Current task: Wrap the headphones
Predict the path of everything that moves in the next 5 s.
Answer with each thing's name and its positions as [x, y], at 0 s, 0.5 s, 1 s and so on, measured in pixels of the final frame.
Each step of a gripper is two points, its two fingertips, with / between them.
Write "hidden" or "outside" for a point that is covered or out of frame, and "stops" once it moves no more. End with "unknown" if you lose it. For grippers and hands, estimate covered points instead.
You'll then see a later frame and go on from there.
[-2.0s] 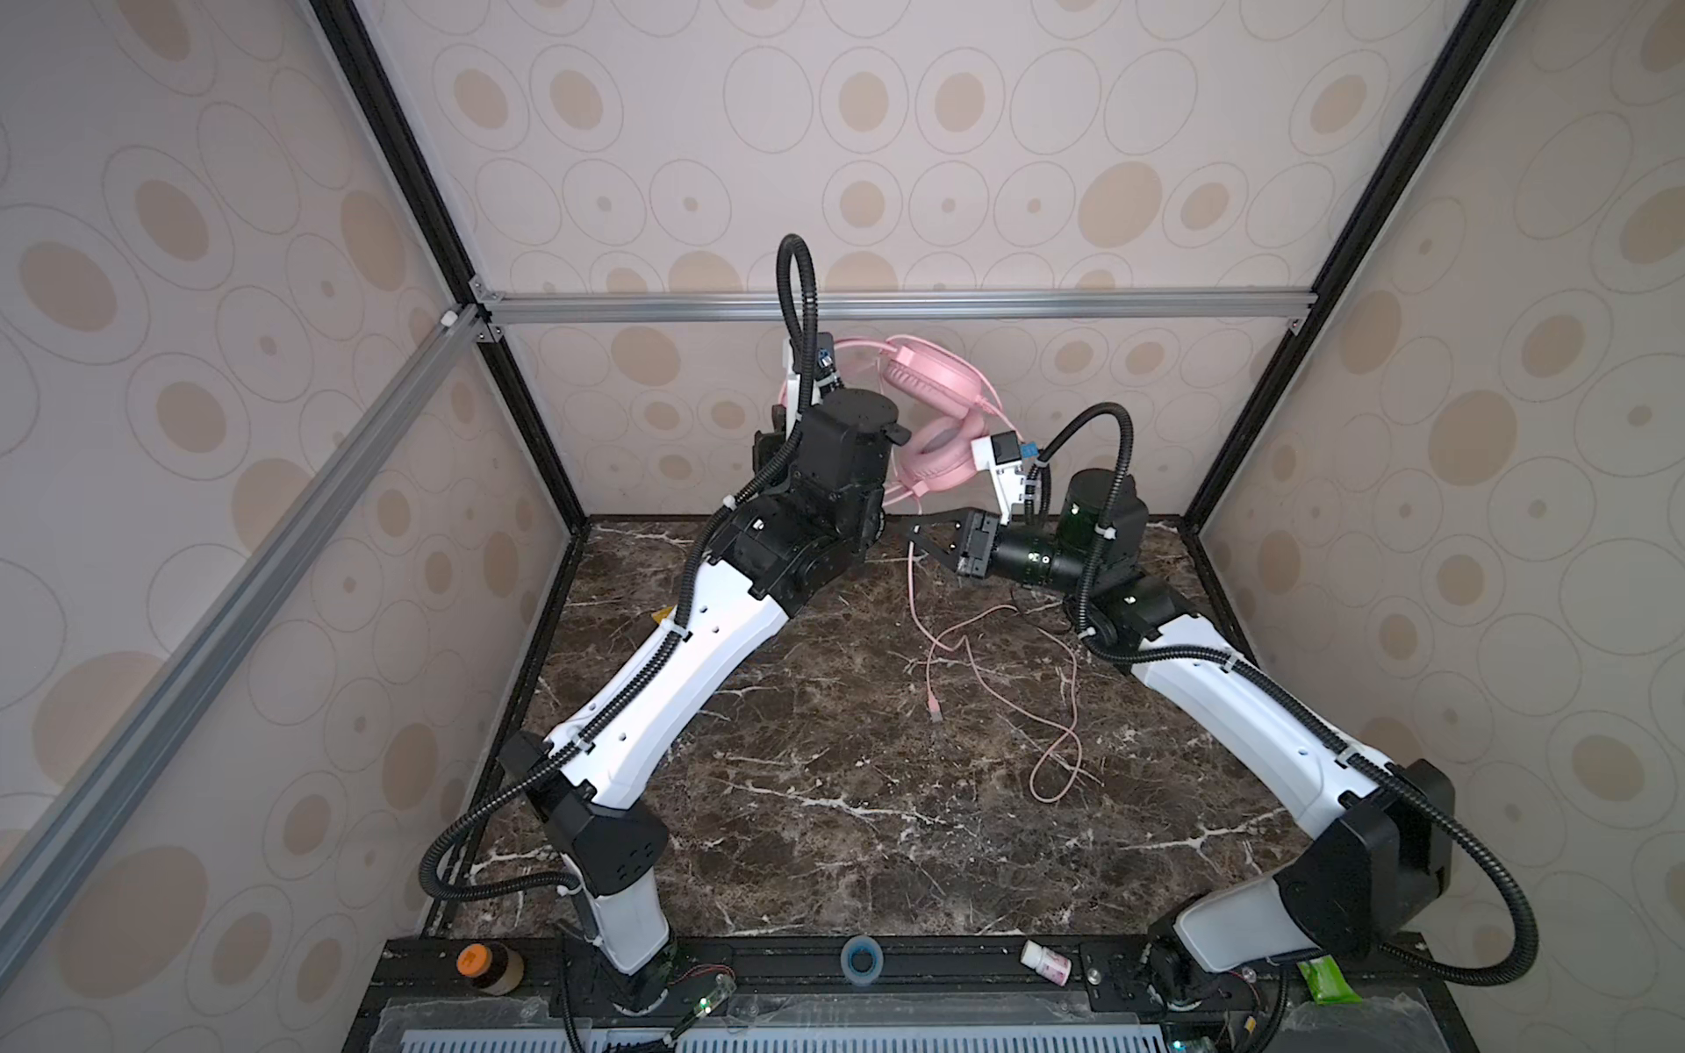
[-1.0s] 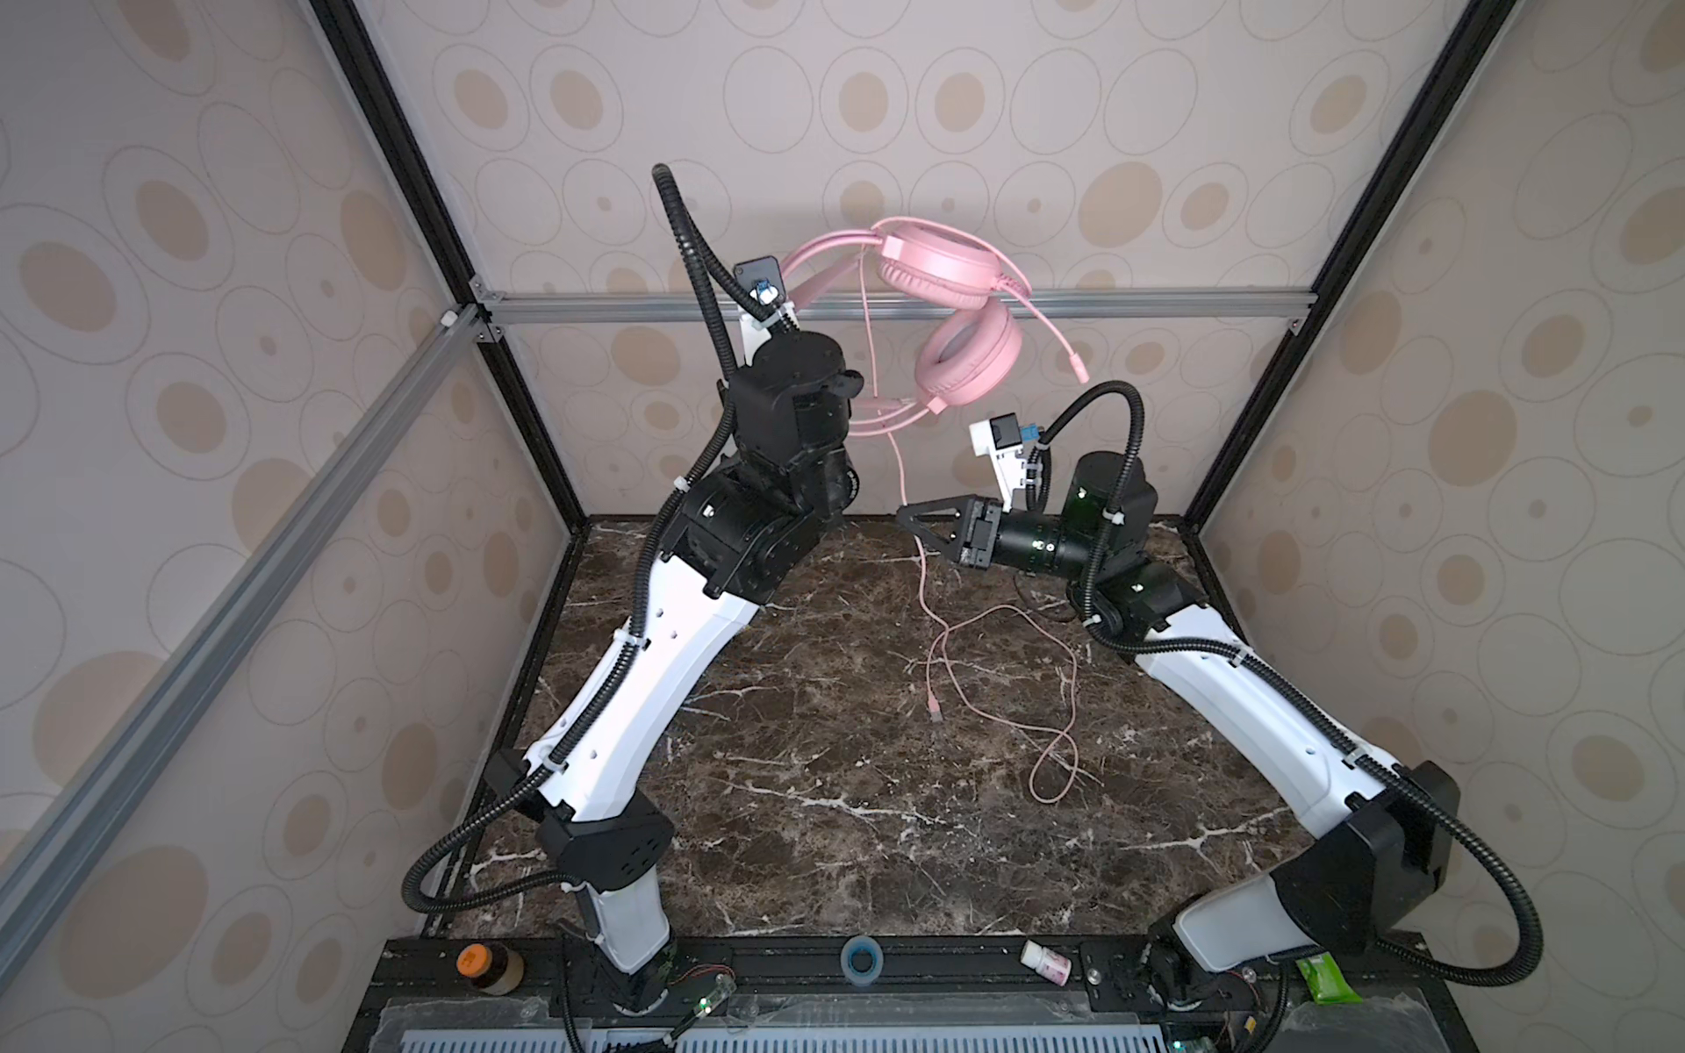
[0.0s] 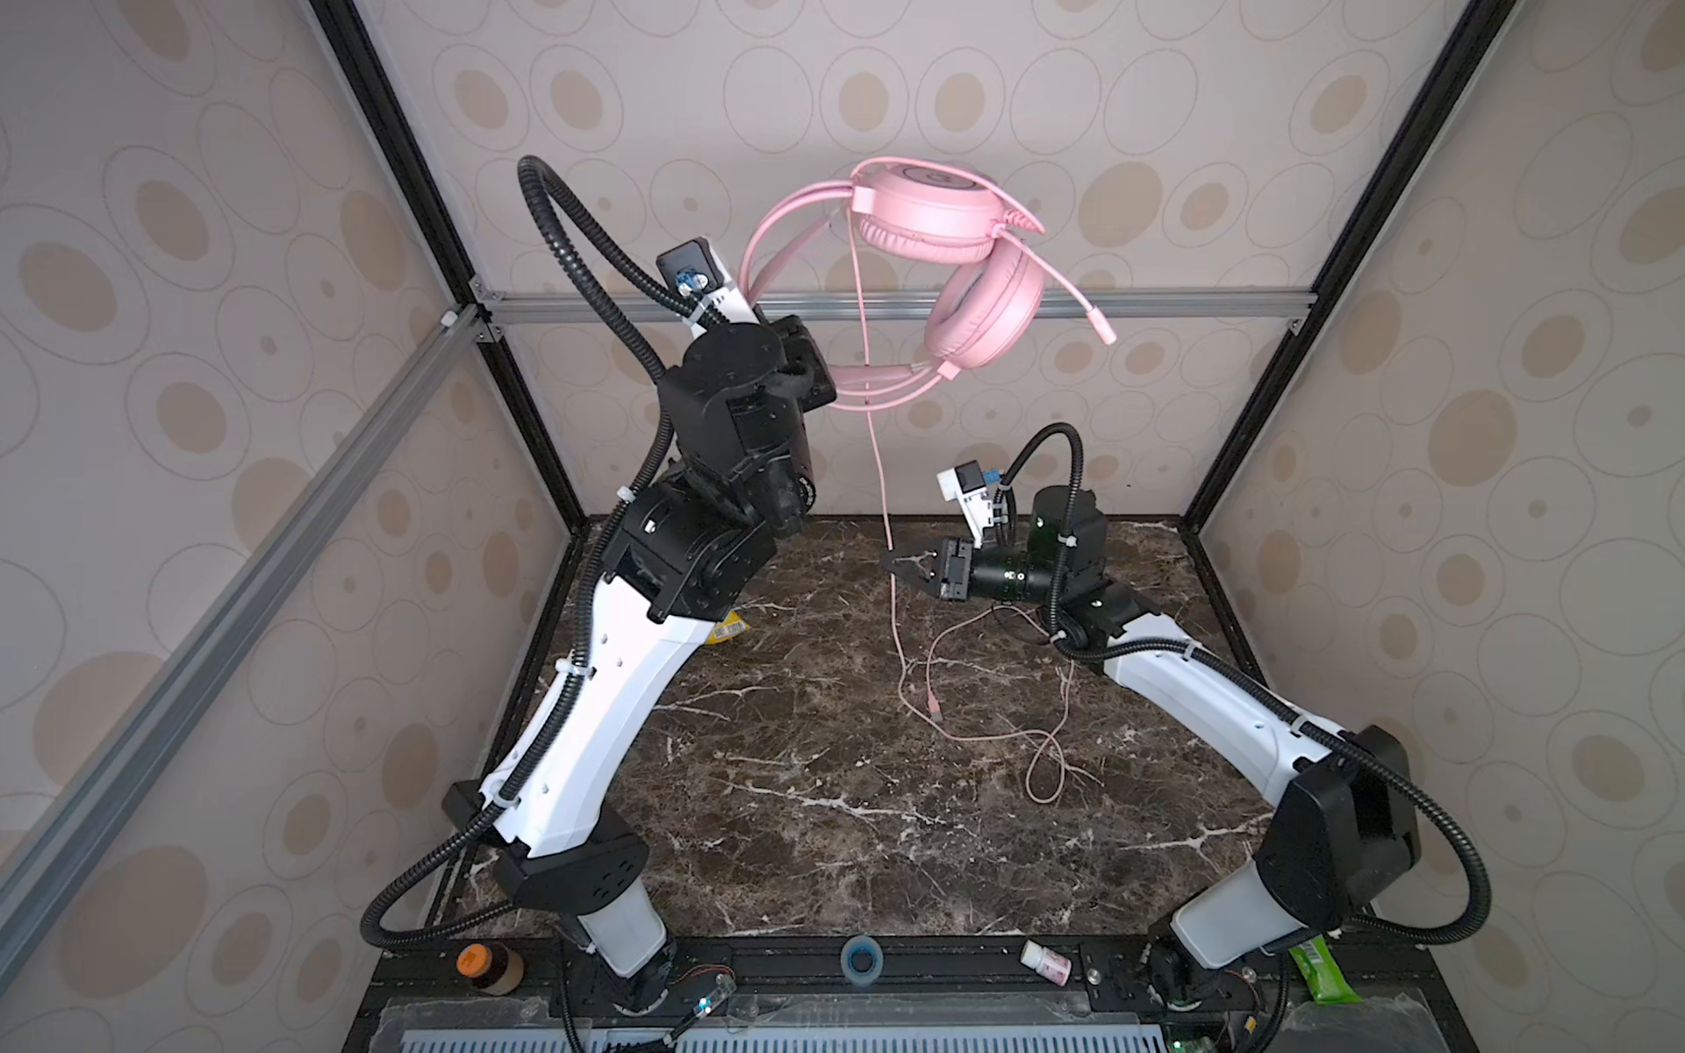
pink wired headphones: [924, 276] [920, 295] [884, 326] [857, 382] [885, 460] [901, 542] [914, 622] [924, 633] [955, 626] [964, 611] [967, 598]
robot's left gripper: [752, 312]/[754, 311] [750, 322]/[752, 320] [707, 343]/[710, 342] [694, 385]/[696, 384] [755, 409]/[757, 409] [812, 462]/[814, 463] [844, 514]/[845, 516] [862, 519]/[864, 520] [886, 524]/[888, 525] [880, 511]/[882, 513] [872, 502]/[874, 504]
robot's right gripper: [881, 561]/[882, 561] [882, 581]/[882, 581] [914, 614]/[914, 614] [914, 647]/[914, 646] [936, 624]/[936, 623] [941, 644]/[941, 643] [967, 624]/[967, 624] [981, 578]/[981, 577] [1003, 552]/[1003, 551] [992, 528]/[992, 528] [997, 507]/[998, 506]

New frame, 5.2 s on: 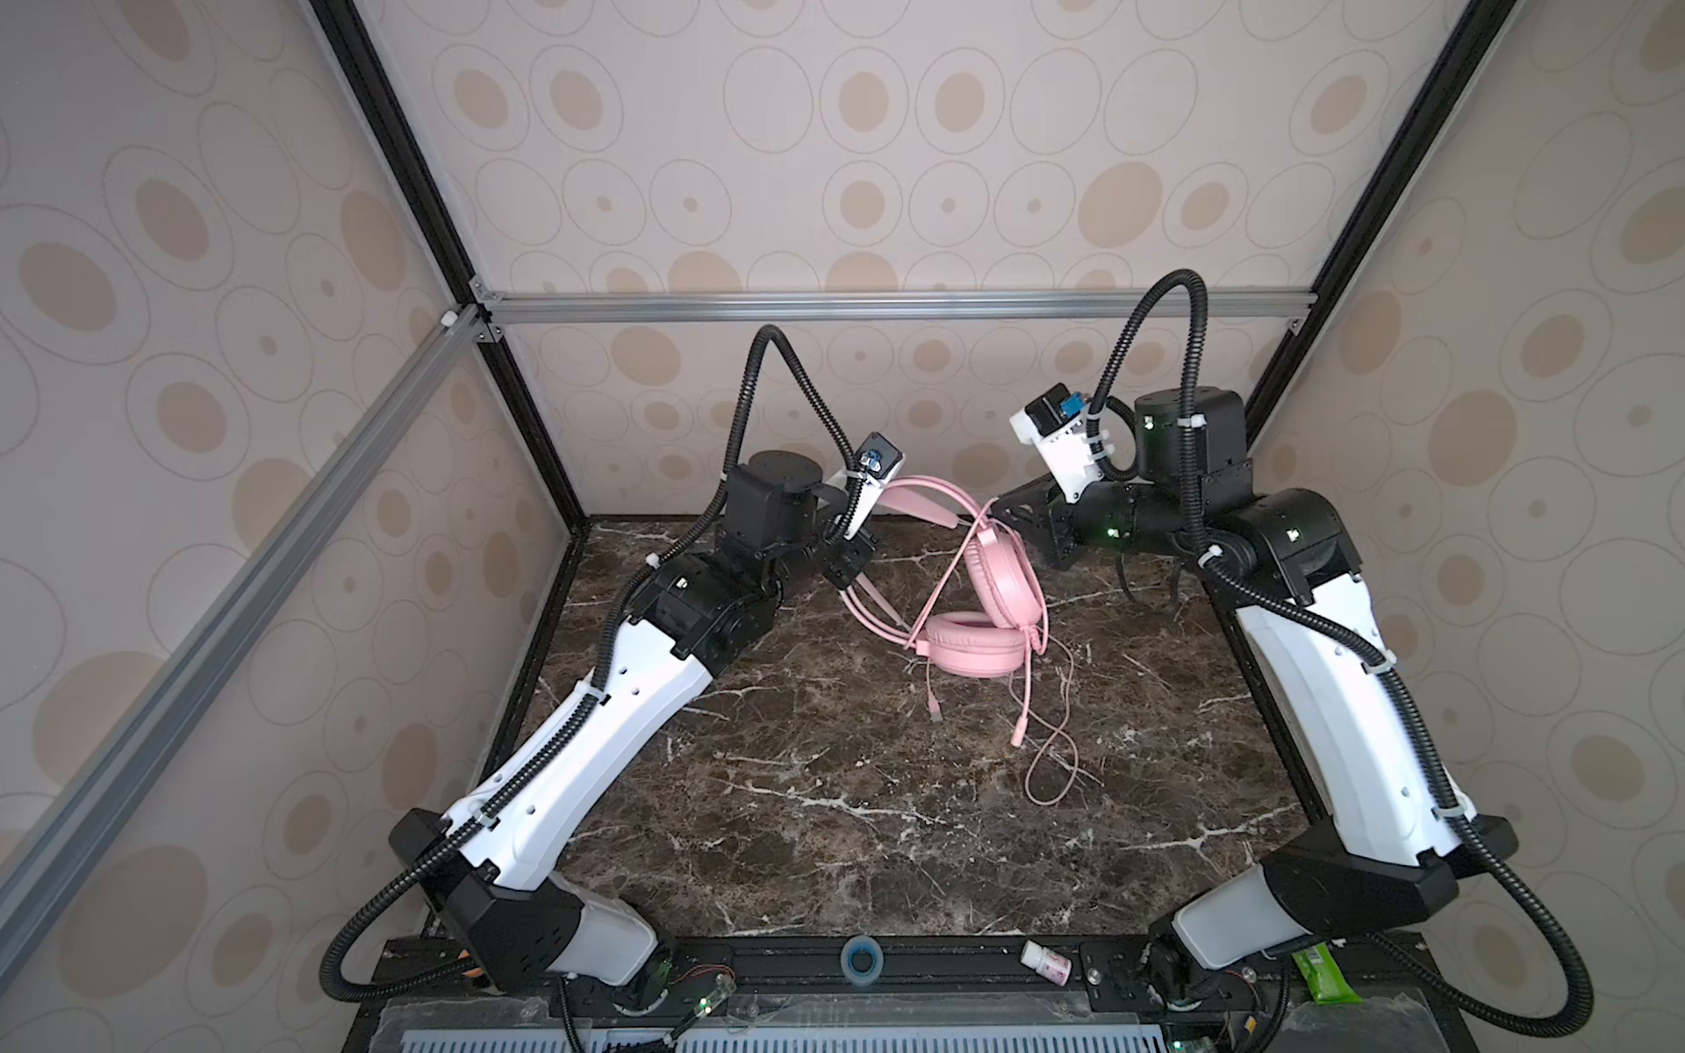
pink wired headphones: [969, 592] [962, 600] [964, 600] [964, 560] [971, 517] [976, 479] [972, 466] [966, 451] [962, 443] [955, 435] [945, 427]
robot's left gripper: [873, 501]/[875, 503] [881, 508]/[882, 510] [873, 498]/[875, 500] [867, 480]/[868, 481] [849, 445]/[851, 446] [842, 408]/[844, 409] [840, 406]/[842, 406] [833, 400]/[835, 400] [829, 391]/[832, 391] stops
robot's right gripper: [995, 506]/[998, 504] [1002, 489]/[1008, 485] [1007, 502]/[1014, 498] [1038, 481]/[1084, 465] [1095, 574]/[1141, 567] [1027, 617]/[1054, 611] [997, 618]/[1021, 609] [965, 628]/[986, 620] [954, 625]/[958, 624] stops

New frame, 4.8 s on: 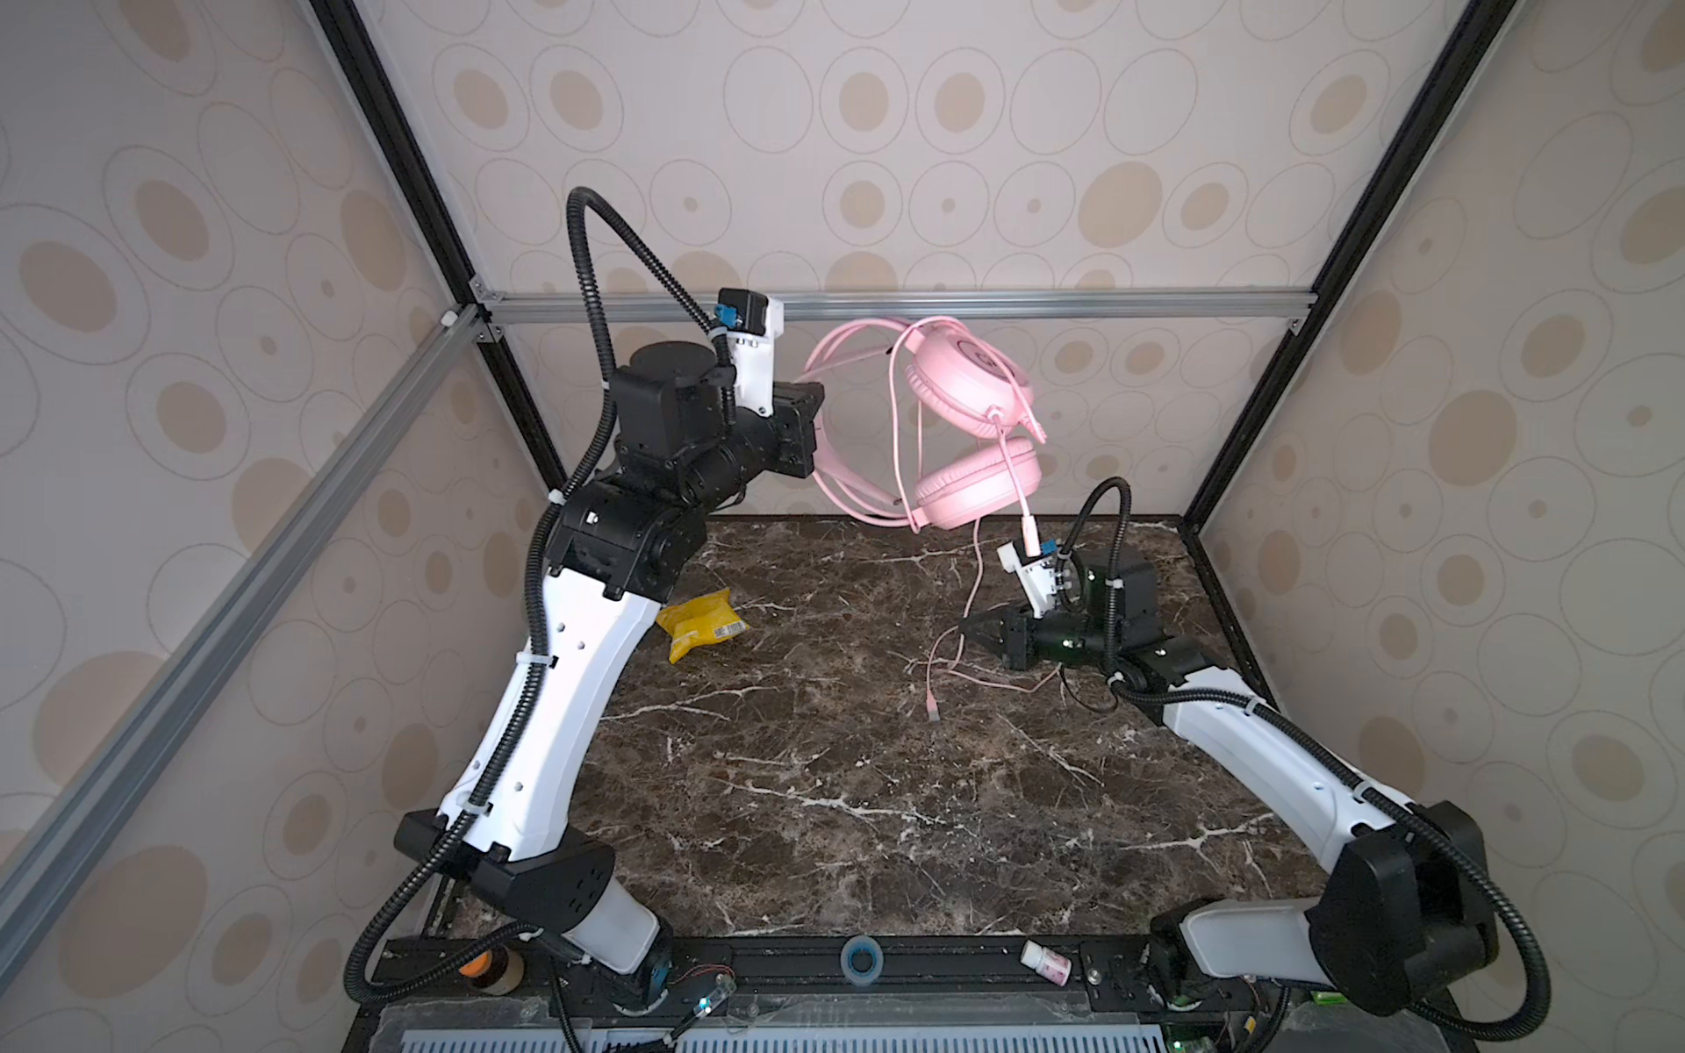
pink wired headphones: [948, 429] [941, 424] [936, 421] [928, 419] [906, 405] [885, 392] [853, 407] [845, 441] [847, 479] [858, 531] [884, 582]
robot's left gripper: [817, 390]/[819, 391] [813, 395]/[815, 395] [806, 390]/[808, 391] [801, 394]/[803, 394] [798, 399]/[800, 399] [764, 395]/[766, 394] [721, 416]/[723, 416] [703, 439]/[705, 439] [724, 452]/[726, 452] [759, 475]/[761, 476] [811, 500]/[812, 501]
robot's right gripper: [961, 625]/[961, 625] [952, 623]/[963, 619] [938, 611]/[953, 605] [936, 604]/[936, 604] [920, 633]/[920, 633] [915, 660]/[916, 660] [891, 696]/[891, 696] [902, 660]/[902, 659] [887, 659]/[887, 659] [935, 631]/[935, 631] [965, 597]/[965, 597]

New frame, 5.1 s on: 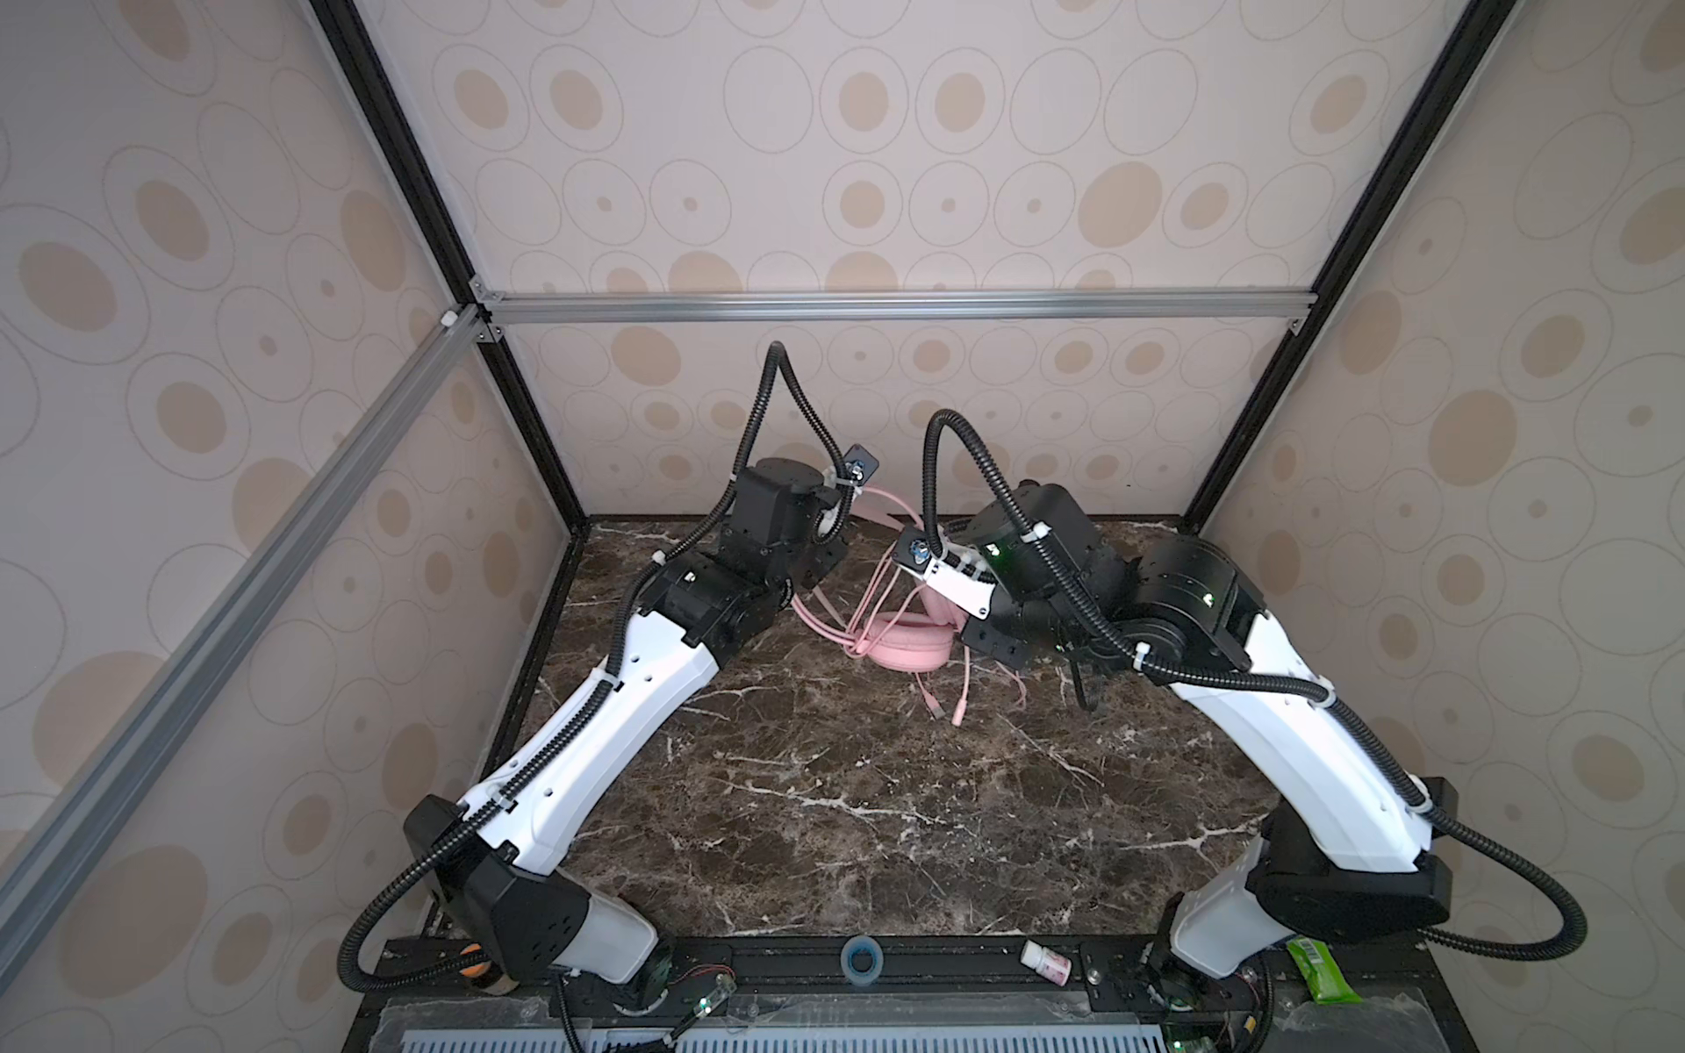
pink wired headphones: [890, 592] [917, 627] [932, 632] [949, 624] [951, 619] [945, 608] [940, 595] [950, 548] [951, 511] [946, 497] [945, 483]
robot's left gripper: [817, 505]/[818, 506] [840, 531]/[842, 533] [847, 541]/[848, 542] [859, 540]/[861, 541] [856, 530]/[858, 532] [847, 516]/[849, 518] [840, 506]/[841, 507] [838, 468]/[840, 469] [830, 446]/[832, 447] [826, 436]/[829, 437] [825, 428]/[827, 429]
robot's right gripper: [965, 589]/[966, 588] [965, 560]/[965, 560] [971, 548]/[971, 547] [984, 537]/[984, 537] [976, 527]/[981, 522] [984, 517]/[1005, 498] [976, 499]/[997, 482] [955, 502]/[976, 488] [942, 516]/[955, 509] [930, 520]/[947, 511] [917, 515]/[935, 506]

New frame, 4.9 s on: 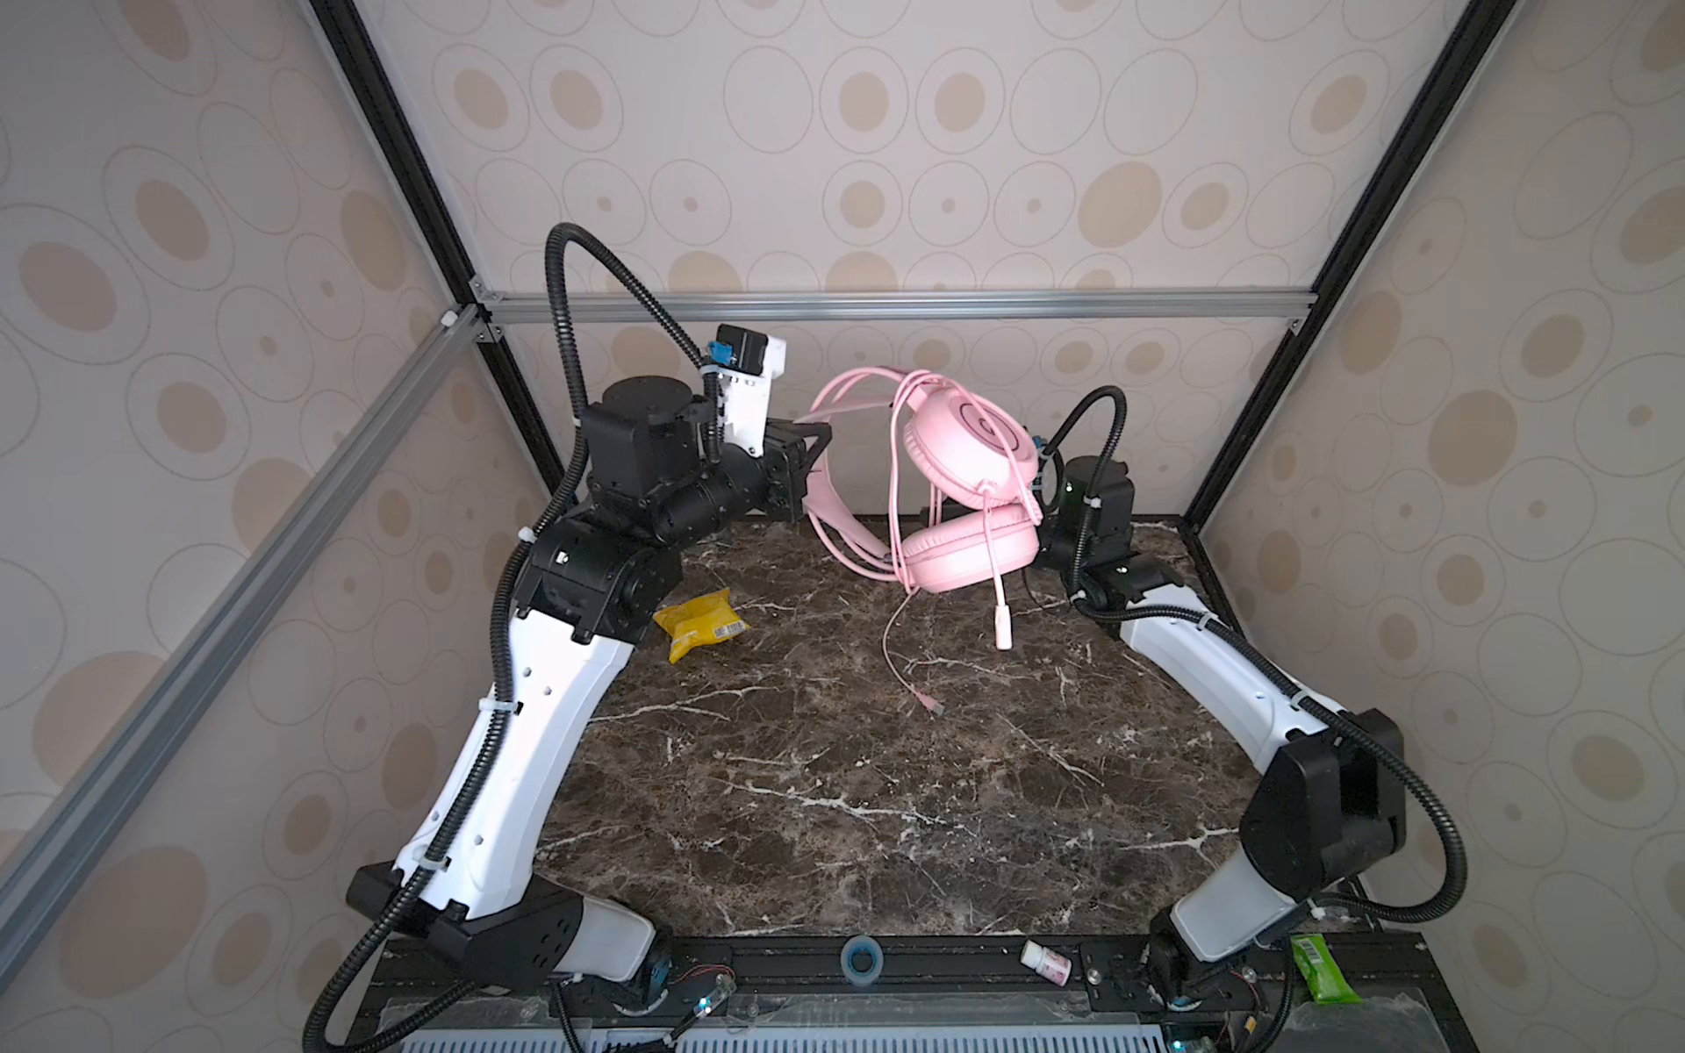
pink wired headphones: [945, 484] [943, 479] [936, 476] [931, 472] [924, 463] [919, 461] [916, 455] [903, 442] [880, 431] [844, 434] [821, 461]
robot's left gripper: [825, 430]/[827, 431] [824, 429]/[826, 430] [819, 426]/[821, 427] [817, 425]/[819, 425] [816, 422]/[817, 422] [813, 420]/[815, 420] [811, 416]/[813, 417] [805, 415]/[806, 415] [765, 415]/[767, 415] [721, 451]/[723, 451] [694, 472]/[696, 471]
robot's right gripper: [921, 515]/[940, 505] [908, 515]/[923, 508] [900, 521]/[912, 514] [896, 524]/[911, 516] [877, 534]/[893, 525] [870, 528]/[885, 519] [863, 529]/[871, 525] [872, 545]/[873, 544] [877, 577]/[877, 576] [878, 640]/[879, 639] [862, 676]/[863, 675]

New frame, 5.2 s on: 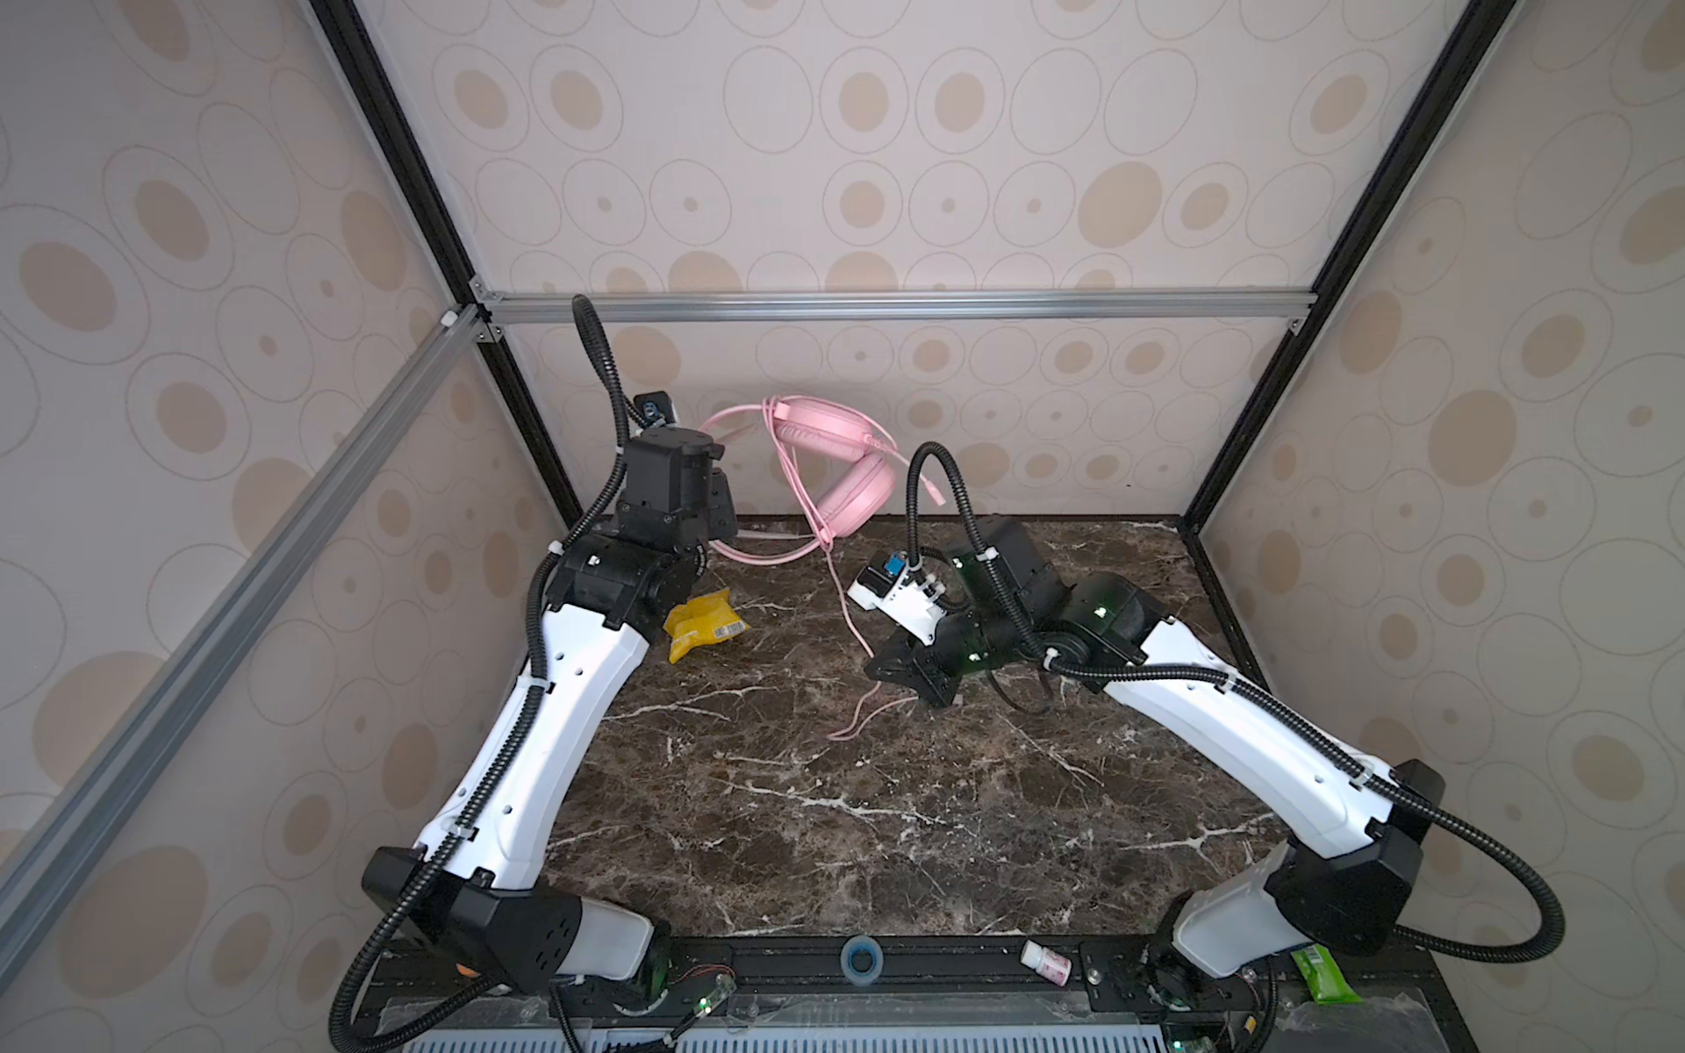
pink wired headphones: [816, 474] [821, 521] [846, 551] [841, 541] [847, 553] [885, 592] [897, 608] [896, 609] [891, 604] [873, 576] [861, 553]
robot's left gripper: [686, 482]/[688, 482] [713, 493]/[715, 494] [756, 504]/[757, 505] [725, 486]/[726, 487] [736, 479]/[738, 480] [795, 508]/[797, 509] [820, 532]/[822, 533] [805, 534]/[807, 535] [799, 534]/[801, 535] [759, 514]/[761, 515] [743, 501]/[744, 502]
robot's right gripper: [869, 669]/[870, 668] [889, 627]/[890, 626] [927, 607]/[928, 606] [933, 609]/[934, 608] [948, 596]/[948, 595] [940, 568]/[940, 568] [941, 554]/[941, 554] [958, 544]/[959, 543] [949, 543]/[950, 542] [949, 529]/[949, 528] [948, 525]/[949, 525]

